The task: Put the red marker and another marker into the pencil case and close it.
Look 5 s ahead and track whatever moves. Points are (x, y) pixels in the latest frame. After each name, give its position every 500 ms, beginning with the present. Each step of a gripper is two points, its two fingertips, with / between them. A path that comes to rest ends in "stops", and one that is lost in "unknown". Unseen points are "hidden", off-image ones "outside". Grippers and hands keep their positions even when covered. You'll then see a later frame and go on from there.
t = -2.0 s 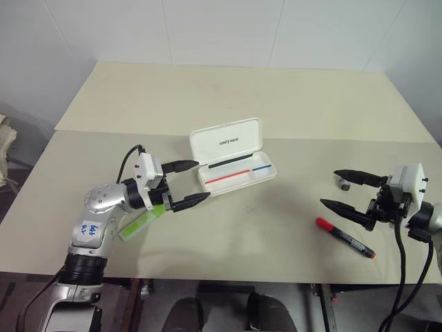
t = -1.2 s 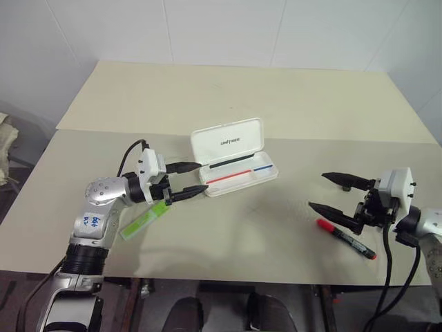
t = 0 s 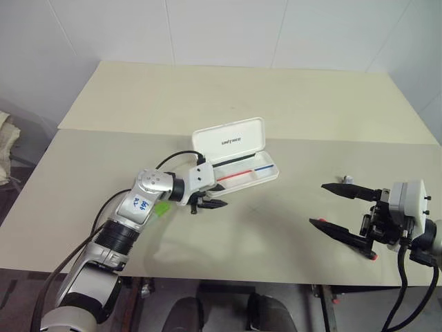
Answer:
white pencil case: (235, 157) (241, 157) (256, 176) (260, 185) (260, 186) (258, 185) (258, 185) (256, 185) (253, 185) (254, 185) (249, 185)
red and black marker: (347, 239) (349, 240) (352, 243) (352, 243) (351, 242) (349, 240) (349, 240) (344, 231) (336, 216) (267, 196) (247, 191)
green highlighter: (146, 220) (147, 219) (151, 219) hidden hidden (147, 219) (147, 219) (145, 220) (142, 221) (142, 222) (137, 225)
left gripper: (225, 189)/(228, 203) (224, 191)/(226, 196) (232, 208)/(233, 214) (240, 216)/(239, 228) (249, 206)/(250, 232) (231, 190)/(233, 221) (197, 180)/(197, 214) (191, 172)/(191, 207) (192, 169)/(193, 205) (197, 170)/(198, 205) (198, 171)/(200, 206)
right gripper: (321, 186)/(309, 219) (323, 185)/(313, 221) (323, 178)/(312, 216) (317, 181)/(307, 218) (311, 182)/(301, 218) (330, 198)/(316, 225) (356, 223)/(340, 243) (355, 226)/(343, 239) (343, 217)/(337, 224) (275, 193)/(273, 202) (253, 182)/(254, 200)

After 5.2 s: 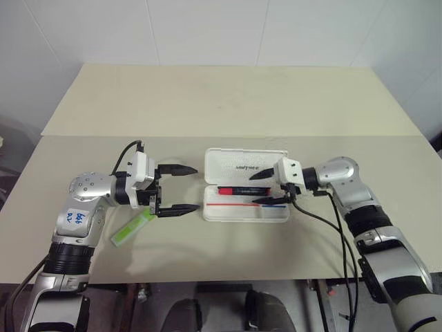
white pencil case: (247, 185) (249, 181) (249, 179) (250, 180) (250, 180) (251, 180) (252, 180) (254, 180) (255, 180) (255, 181) (257, 184)
red and black marker: (244, 191) (246, 189) (247, 188) (247, 188) (247, 188) (248, 188) (250, 188) (252, 188) (253, 188) (253, 190) (254, 192)
green highlighter: (134, 227) (137, 225) (138, 224) (139, 224) (139, 224) (138, 220) (138, 215) (170, 197) (213, 177) (246, 178) (251, 194)
left gripper: (198, 172)/(200, 206) (182, 176)/(187, 210) (163, 187)/(172, 218) (144, 201)/(158, 228) (126, 214)/(144, 239) (129, 212)/(143, 231) (133, 211)/(142, 222) (166, 193)/(172, 205) (209, 172)/(212, 186) (240, 173)/(244, 186) (244, 188)/(247, 201)
right gripper: (249, 178)/(251, 201) (256, 170)/(255, 205) (262, 168)/(260, 203) (262, 167)/(260, 201) (262, 165)/(260, 199) (263, 173)/(265, 210) (264, 173)/(267, 214) (276, 178)/(277, 218) (295, 187)/(291, 226) (311, 196)/(302, 235) (314, 197)/(303, 236)

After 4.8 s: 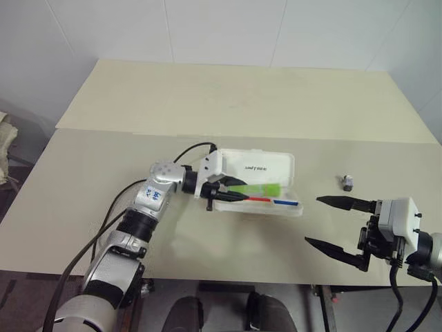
green highlighter: (253, 190) (247, 200) (242, 209) (249, 213) (247, 209) (245, 209) (243, 209) stops
small gray and white eraser: (347, 183) (349, 184) (351, 185) (351, 185) (351, 185) (348, 183) (345, 182) (341, 180) (338, 174) (302, 179) (278, 203)
left gripper: (247, 184)/(249, 197) (241, 194)/(243, 207) (236, 202)/(238, 215) (243, 205)/(244, 219) (244, 198)/(246, 228) (232, 181)/(234, 213) (215, 160)/(217, 194) (212, 151)/(215, 187) (210, 149)/(214, 184) (210, 158)/(213, 194) (210, 164)/(213, 199)
right gripper: (316, 199)/(305, 238) (312, 194)/(301, 233) (308, 191)/(296, 230) (307, 190)/(295, 228) (306, 188)/(294, 226) (319, 184)/(309, 206) (337, 178)/(330, 180) (338, 176)/(328, 178) (338, 172)/(329, 172) (303, 176)/(295, 182) (273, 199)/(272, 207)

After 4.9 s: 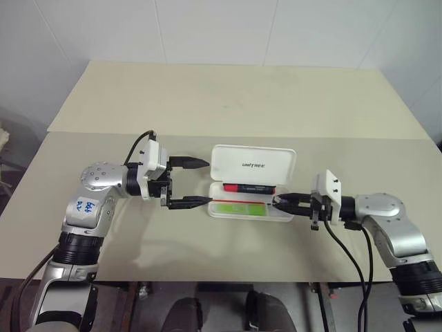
small gray and white eraser: (278, 201) (278, 210) (278, 210) (279, 211) (280, 212) hidden (278, 209) stops
left gripper: (210, 164)/(213, 199) (209, 165)/(212, 199) (210, 164)/(212, 199) (211, 162)/(214, 198) (213, 163)/(216, 198) (213, 163)/(216, 199) (215, 163)/(218, 199) (215, 163)/(218, 199) (213, 162)/(215, 197) (203, 163)/(205, 175) (202, 151)/(203, 154)
right gripper: (274, 198)/(272, 205) (271, 205)/(271, 215) (270, 201)/(269, 218) (268, 189)/(265, 218) (260, 199)/(260, 206) (265, 208)/(265, 211) (269, 210)/(269, 212) (276, 205)/(276, 214) (318, 179)/(311, 213) (334, 168)/(324, 202) (341, 165)/(328, 199)

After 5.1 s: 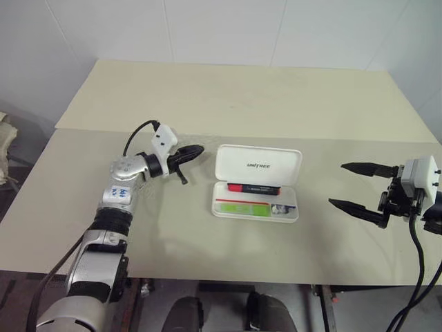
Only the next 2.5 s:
white pencil case: (257, 183) (258, 192) (258, 201) stops
left gripper: (203, 147)/(204, 149) (233, 150)/(234, 153) (243, 188)/(244, 191) (232, 181)/(234, 190) (215, 171)/(219, 187) (201, 160)/(208, 189)
right gripper: (340, 166)/(328, 200) (337, 167)/(323, 201) (336, 168)/(320, 201) (332, 168)/(318, 202) (329, 169)/(316, 203) (329, 172)/(318, 205)

